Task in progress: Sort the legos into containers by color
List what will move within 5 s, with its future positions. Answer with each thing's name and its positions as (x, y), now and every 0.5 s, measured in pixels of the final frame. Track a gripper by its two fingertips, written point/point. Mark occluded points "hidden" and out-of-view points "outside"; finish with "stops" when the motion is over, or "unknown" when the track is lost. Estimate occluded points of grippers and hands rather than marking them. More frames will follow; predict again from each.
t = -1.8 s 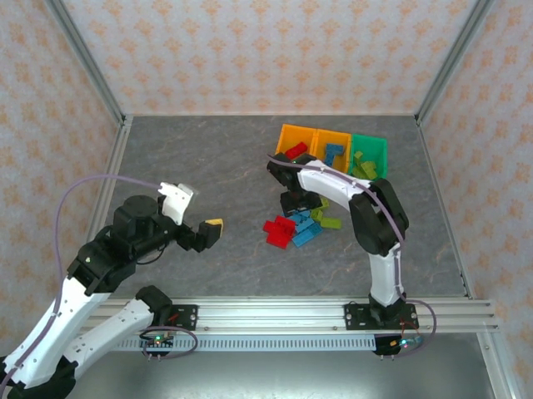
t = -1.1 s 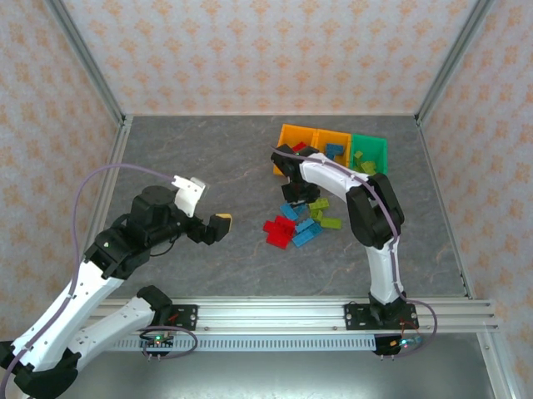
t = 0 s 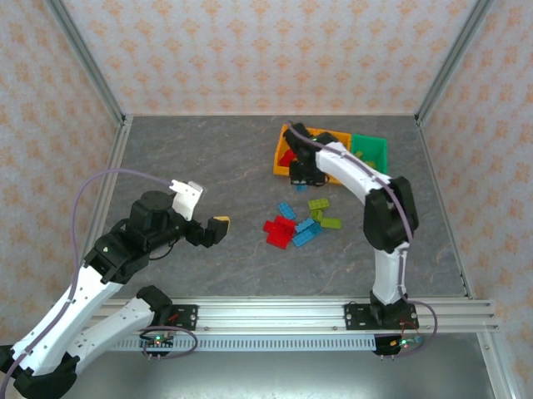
narrow blue lego brick: (301, 185) (316, 161) (326, 145) hidden (329, 151) stops
green lego brick: (318, 204) (318, 204) (318, 204) (317, 204) (315, 205) (339, 180) (367, 151) (367, 151) hidden (363, 154) (363, 154)
robot's left gripper: (198, 201)/(226, 218) (198, 201)/(226, 218) (198, 201)/(226, 216) (209, 202)/(236, 219) (207, 205)/(232, 224) (208, 208)/(232, 227) (207, 207)/(232, 227) (204, 204)/(230, 223) (226, 196)/(254, 208) (270, 209)/(289, 218) (278, 229)/(294, 238)
robot's right gripper: (303, 182)/(305, 182) (338, 130)/(344, 133) (338, 155)/(353, 161) (312, 196)/(341, 199) (302, 205)/(321, 203) (312, 189)/(327, 191) (369, 142)/(379, 154) (362, 133)/(381, 153) (339, 175)/(361, 194) (339, 188)/(361, 207) (340, 194)/(363, 213)

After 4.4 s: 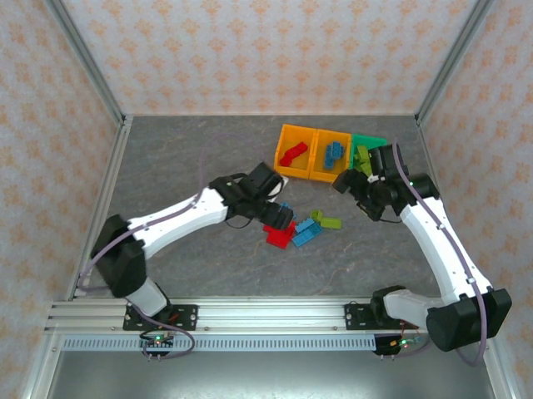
red lego brick: (283, 231) hidden hidden hidden (301, 147) stops
robot's left gripper: (263, 207)/(285, 218) (279, 221)/(295, 229) (283, 229)/(292, 235) (285, 228)/(292, 232) (289, 152)/(297, 153) (288, 145)/(303, 148) (253, 142)/(270, 145) (210, 198)/(233, 211) stops
robot's right gripper: (338, 187)/(361, 206) (340, 194)/(362, 213) (340, 195)/(363, 214) (338, 196)/(360, 215) (324, 203)/(345, 221) (332, 201)/(353, 220) (328, 208)/(349, 223) (307, 201)/(329, 208) (310, 208)/(327, 210) (314, 214)/(324, 215) (341, 172)/(348, 176)

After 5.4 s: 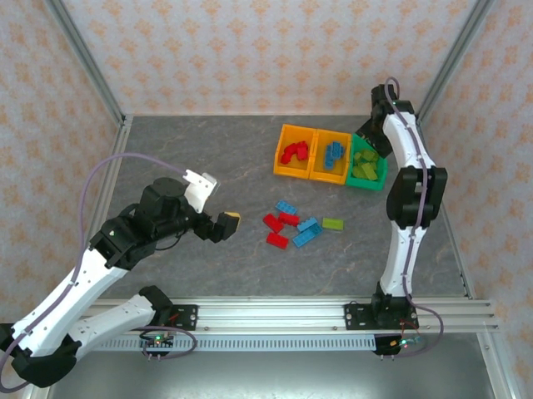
red lego brick: (277, 240) (277, 240) (275, 240) (271, 239) (261, 240) stops
green lego brick: (332, 224) (332, 224) hidden hidden hidden hidden (332, 224) (332, 224) (332, 224) (332, 224) (338, 212)
blue lego brick: (303, 238) (303, 238) (303, 238) hidden hidden hidden hidden hidden (332, 157) stops
robot's left gripper: (210, 196)/(237, 215) (214, 198)/(240, 216) (220, 200)/(245, 220) (216, 203)/(241, 224) (217, 204)/(242, 225) (220, 204)/(244, 225) (218, 202)/(242, 223) (218, 202)/(242, 224) (226, 204)/(248, 227) (223, 202)/(246, 225) (221, 201)/(244, 225)
robot's right gripper: (366, 138)/(381, 152) (332, 184)/(352, 198) (291, 237)/(314, 248) (290, 235)/(306, 244) (300, 241)/(307, 246) (322, 197)/(329, 203) (323, 155)/(333, 161) (326, 172)/(344, 181) (341, 230)/(368, 248) (321, 215)/(346, 230) (323, 219)/(342, 229)

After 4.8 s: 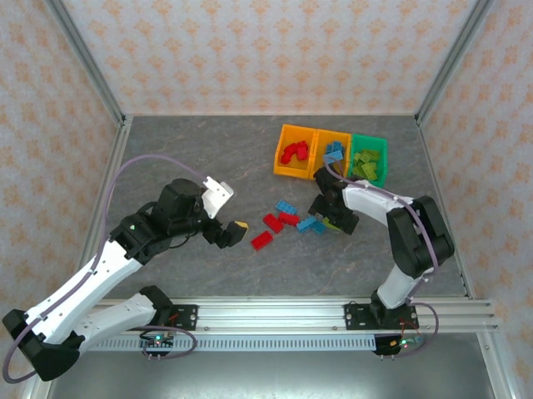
red lego brick: (261, 240) (261, 240) (261, 240) (261, 240) (261, 240) (263, 239) (270, 217) (288, 135) (297, 158) (295, 164) (295, 164)
green lego brick: (332, 224) (348, 194) (363, 164) (366, 155) stops
robot's left gripper: (222, 201)/(245, 225) (220, 202)/(243, 226) (219, 203)/(242, 226) (215, 204)/(239, 227) (233, 224)/(254, 246) (248, 238)/(264, 253) (258, 239)/(264, 245) (277, 152)/(286, 155) (293, 140)/(305, 142) (270, 145)/(286, 148) (221, 192)/(241, 205)
robot's right gripper: (319, 214)/(344, 227) (326, 219)/(341, 228) (354, 178)/(365, 192) (362, 135)/(378, 156) (358, 169)/(377, 193) (352, 208)/(370, 234) (313, 218)/(334, 242) (305, 187)/(324, 213) (317, 189)/(336, 216) (314, 195)/(336, 220) (298, 215)/(313, 237)

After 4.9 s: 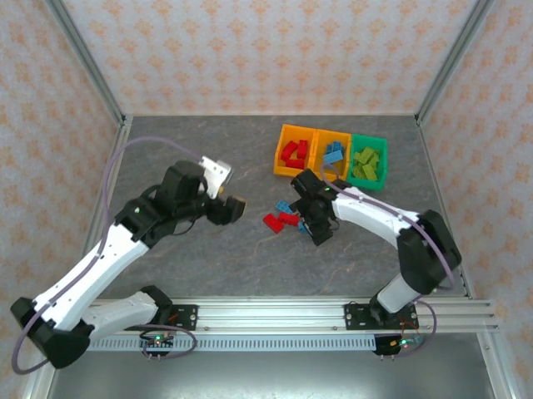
narrow blue lego brick: (308, 224) hidden (307, 225) hidden hidden (325, 148) (323, 150) stops
small blue lego brick: hidden (321, 230) hidden (326, 237) (326, 237) (326, 237) (326, 237) (326, 237) (325, 237) (324, 234) (328, 209)
robot's left gripper: (223, 189)/(243, 201) (210, 204)/(231, 221) (214, 206)/(235, 222) (220, 215)/(239, 239) (223, 221)/(237, 252) (223, 222)/(237, 253) (226, 220)/(239, 251) (232, 223)/(244, 253) (229, 227)/(241, 257) stops
robot's right gripper: (298, 215)/(314, 237) (293, 212)/(300, 230) (302, 211)/(311, 237) (306, 229)/(309, 237) (313, 174)/(316, 179) (325, 147)/(333, 156) (334, 157)/(350, 170) (316, 238)/(346, 246) (314, 236)/(336, 238) (316, 236)/(327, 238) (328, 199)/(336, 203)

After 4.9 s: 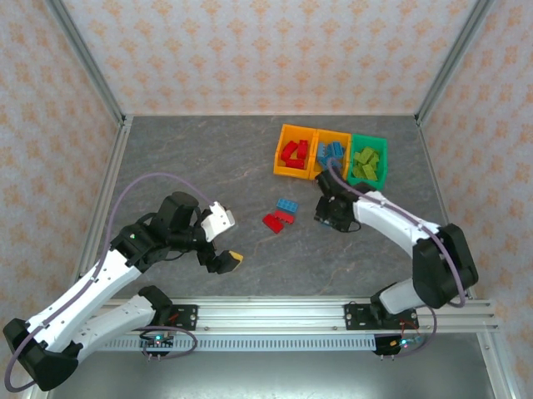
blue lego brick: (287, 205) (287, 205) (287, 205) hidden hidden hidden hidden hidden (336, 150) stops
small blue lego brick: (327, 221) (329, 162) (328, 154) (328, 155) (328, 155) (328, 155) (328, 155) hidden hidden (328, 155) (328, 155)
robot's left gripper: (229, 227)/(241, 257) (223, 223)/(239, 251) (222, 209)/(246, 227) (265, 197)/(291, 207) (276, 204)/(297, 212) (285, 199)/(299, 204) (320, 143)/(335, 145) (321, 147)/(343, 150) (291, 133)/(316, 142) (213, 194)/(238, 216) (199, 209)/(224, 234)
robot's right gripper: (322, 218)/(331, 221) (334, 142)/(341, 147) (329, 141)/(346, 150) (346, 181)/(369, 201) (340, 202)/(363, 224) (342, 204)/(363, 227) (345, 205)/(365, 229) (364, 225)/(381, 253) (345, 219)/(369, 242) (277, 213)/(304, 226) (272, 214)/(292, 223)

